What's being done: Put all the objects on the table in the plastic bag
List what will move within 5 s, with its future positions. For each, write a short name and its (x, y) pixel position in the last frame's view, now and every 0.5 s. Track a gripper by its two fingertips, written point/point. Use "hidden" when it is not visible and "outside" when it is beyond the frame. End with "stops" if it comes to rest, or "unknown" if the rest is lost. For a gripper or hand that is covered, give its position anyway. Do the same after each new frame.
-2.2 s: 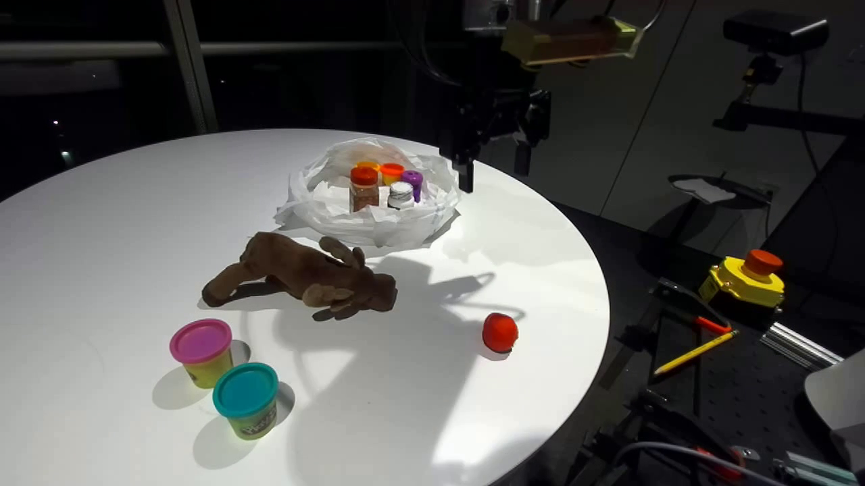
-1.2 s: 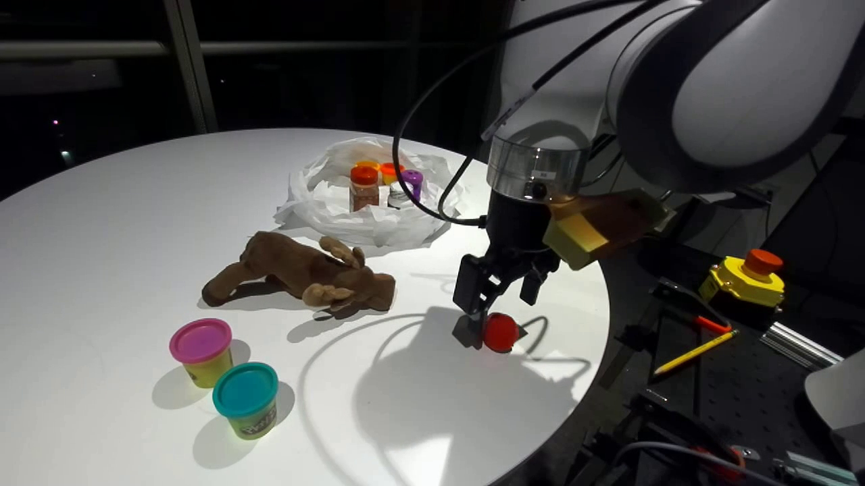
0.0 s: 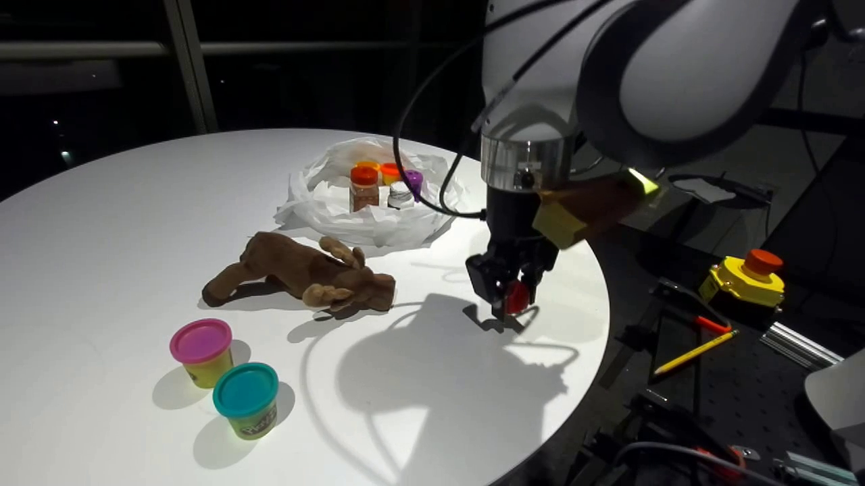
small red ball: (511, 297) (449, 152) (396, 125) (378, 155) hidden hidden hidden hidden hidden hidden hidden
gripper: (524, 299)/(500, 314) (462, 152)/(433, 154) (398, 127)/(371, 123) (389, 175)/(364, 172) (390, 176)/(354, 172) (374, 143)/(319, 140) (380, 105)/(304, 122) (345, 201)/(242, 240) (324, 302)/(237, 359) (313, 336)/(238, 401) (306, 363)/(230, 440)

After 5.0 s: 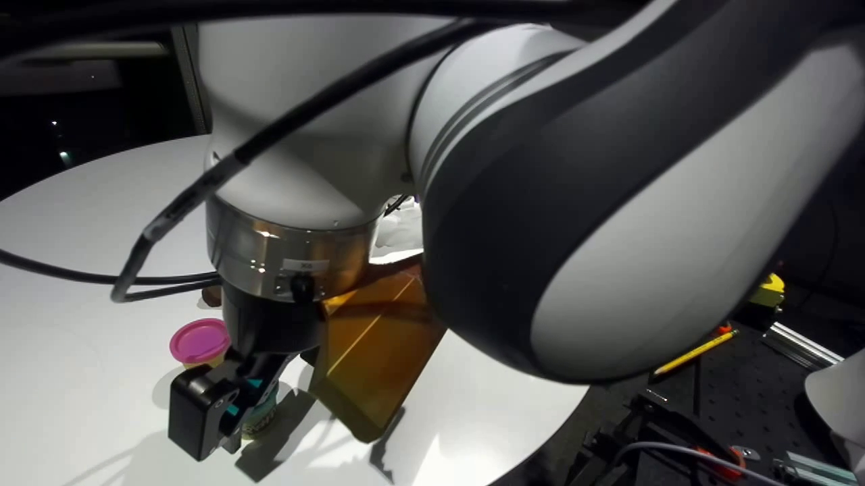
dough tub with teal lid: (247, 401) (248, 401) (251, 394) (266, 322) (296, 150) (355, 137) (415, 124) (394, 165) (384, 161) (386, 160) (393, 170)
gripper: (306, 363)/(230, 440) (300, 369)/(224, 446) (264, 381)/(221, 423) (277, 329)/(240, 362) (313, 143)/(276, 154) (394, 106)/(367, 110) (424, 126)/(400, 127) (404, 166)/(380, 167) (392, 164)/(368, 163) (394, 162)/(371, 161) (404, 179)/(382, 179)

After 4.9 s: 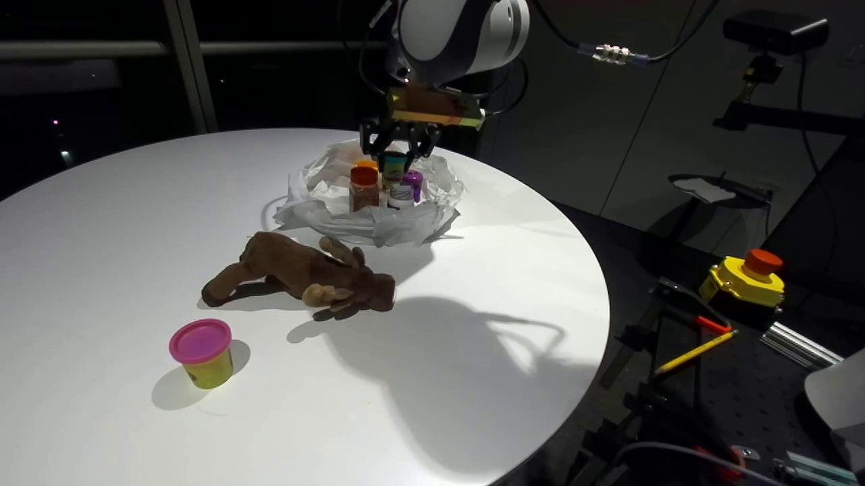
dough tub with teal lid: (393, 167) (395, 189) (392, 189) (391, 189) (391, 189) hidden hidden hidden (391, 189) stops
yellow dough tub with pink lid: (203, 354) (203, 354) (203, 354) (203, 354) (203, 354) (203, 354) (203, 354) (205, 341) (213, 301) (204, 140) (308, 71)
gripper: (403, 173)/(380, 173) (406, 195)/(377, 196) (401, 125)/(353, 119) (376, 99)/(303, 100) (313, 206)/(215, 243) (199, 263)/(65, 306) (248, 303)/(159, 353) (245, 312)/(176, 352) (238, 296)/(195, 320) (217, 125)/(166, 128) (326, 46)/(291, 43)

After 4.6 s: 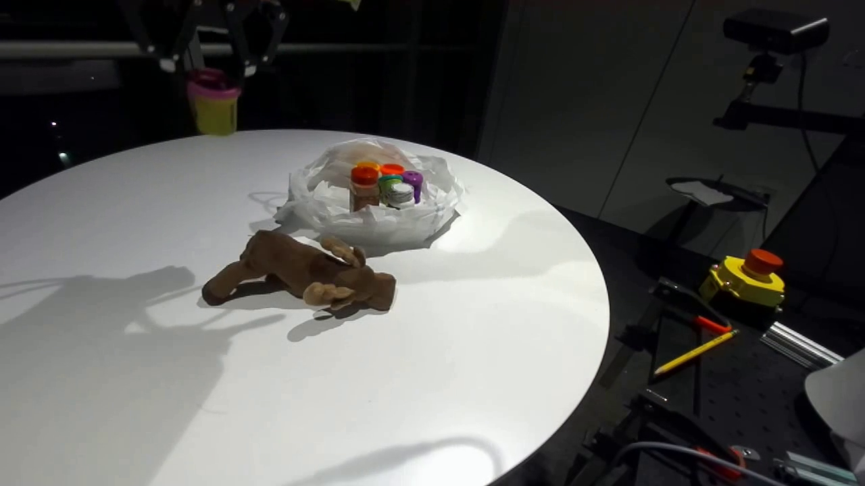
yellow dough tub with pink lid: (214, 103) (331, 63) (366, 103) (395, 149) (420, 190) (420, 196) stops
gripper: (232, 90)/(183, 89) (347, 49)/(315, 46) (421, 99)/(394, 102) (432, 154)/(407, 155) (430, 189)/(406, 190) (439, 179)/(399, 180) (439, 113)/(389, 114) (414, 126)/(351, 152) (374, 193)/(337, 253) (325, 217)/(287, 274) (308, 223)/(275, 266)

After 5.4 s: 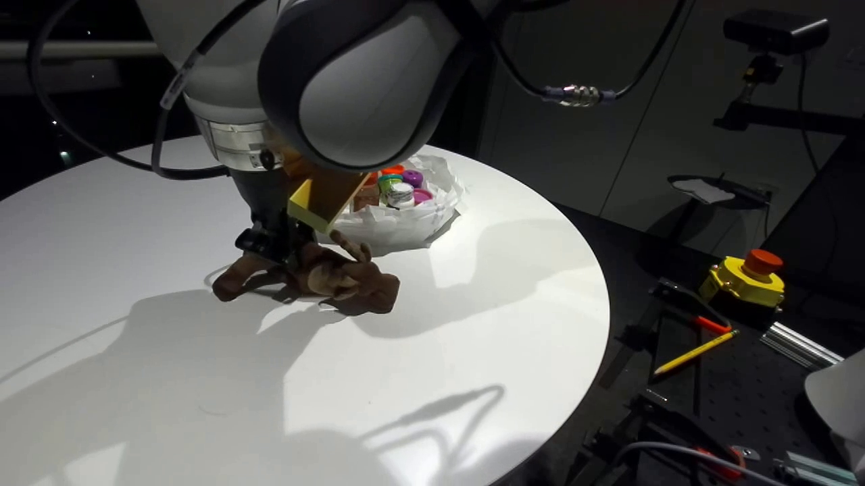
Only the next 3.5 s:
brown plush moose: (308, 271) (292, 208) (307, 71) (373, 96) (394, 151) (381, 170) stops
small white bottle: (400, 200) (400, 200) (400, 200) (400, 200) (400, 201) (398, 206) (394, 212) (390, 219)
gripper: (309, 244)/(294, 263) (284, 184)/(277, 189) (299, 27)/(293, 31) (374, 64)/(370, 68) (391, 127)/(386, 130) (375, 147)/(366, 151) (384, 115)/(348, 126) (450, 28)/(392, 39)

